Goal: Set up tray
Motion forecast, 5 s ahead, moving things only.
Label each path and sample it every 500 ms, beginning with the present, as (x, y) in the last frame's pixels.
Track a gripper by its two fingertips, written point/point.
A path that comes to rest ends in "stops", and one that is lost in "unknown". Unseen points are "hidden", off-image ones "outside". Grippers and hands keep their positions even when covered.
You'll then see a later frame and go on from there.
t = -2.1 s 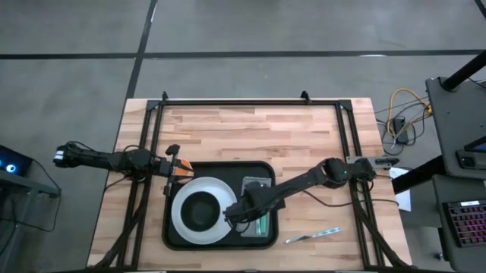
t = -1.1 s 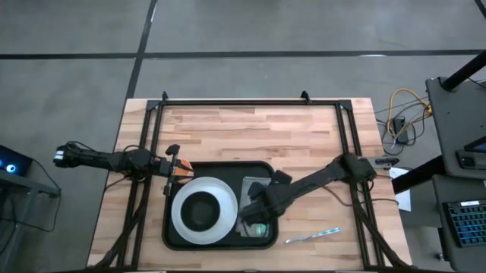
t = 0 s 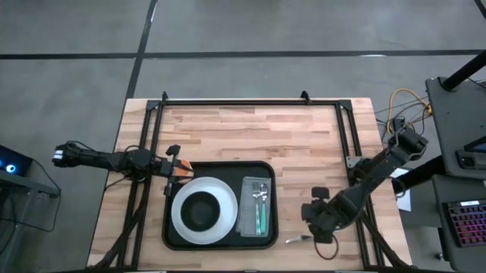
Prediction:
knife with teal handle: (313, 236) (313, 236) (313, 236) (313, 236) (313, 235) (310, 231) (306, 219) (304, 212) (303, 212) (290, 211) (269, 206)
robot's right gripper: (310, 221)/(310, 214) (324, 234)/(323, 227) (329, 235)/(327, 229) (327, 235)/(326, 229) (328, 235)/(327, 233) (326, 234)/(326, 233) (320, 228)/(320, 228) (316, 225)/(316, 224) (311, 227)/(311, 226) (297, 228)/(297, 228) (271, 224)/(272, 224)

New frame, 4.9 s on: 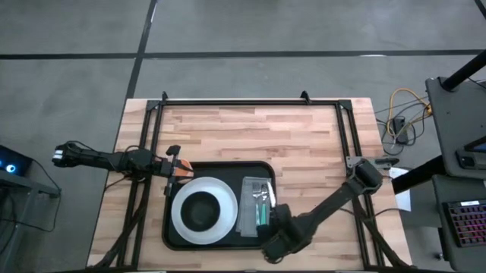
knife with teal handle: (275, 209) (253, 201) (246, 203) (247, 203) stops
robot's right gripper: (278, 228)/(279, 227) (252, 218)/(253, 218) (245, 219)/(246, 219) (247, 217)/(248, 217) (247, 219)/(248, 219) (246, 219)/(250, 220) (240, 221)/(246, 220) (231, 218)/(237, 217) (222, 209)/(228, 205) (213, 189)/(217, 184) (213, 180)/(215, 175)

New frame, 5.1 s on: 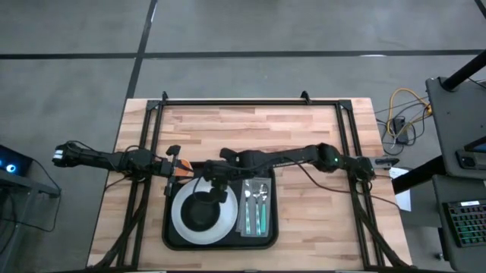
robot's right gripper: (213, 180)/(215, 174) (225, 184)/(225, 178) (258, 177)/(257, 172) (288, 178)/(286, 172) (313, 177)/(310, 171) (320, 186)/(316, 180) (311, 178)/(309, 172) stops

